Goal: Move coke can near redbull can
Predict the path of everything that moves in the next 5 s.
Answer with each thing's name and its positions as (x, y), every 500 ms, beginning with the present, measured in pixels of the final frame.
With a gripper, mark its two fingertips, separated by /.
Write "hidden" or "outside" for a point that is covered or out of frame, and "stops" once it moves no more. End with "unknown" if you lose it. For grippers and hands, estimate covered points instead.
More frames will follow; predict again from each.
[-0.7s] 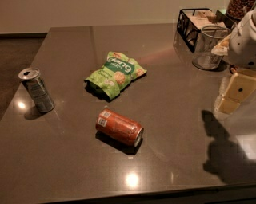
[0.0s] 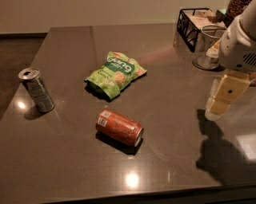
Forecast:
red coke can: (120, 127) (120, 127) (120, 127) (120, 127) (120, 127) (118, 127) (114, 125) (102, 118) (90, 112) (78, 113) (72, 113)
robot gripper: (211, 118)/(214, 90) (187, 130)/(191, 99) (163, 141)/(168, 108) (142, 153)/(149, 119) (122, 155)/(131, 121) (118, 149)/(125, 120) (116, 143)/(121, 121) (103, 135)/(108, 115) (90, 127)/(95, 108) (79, 128)/(84, 109) (72, 127)/(77, 109)

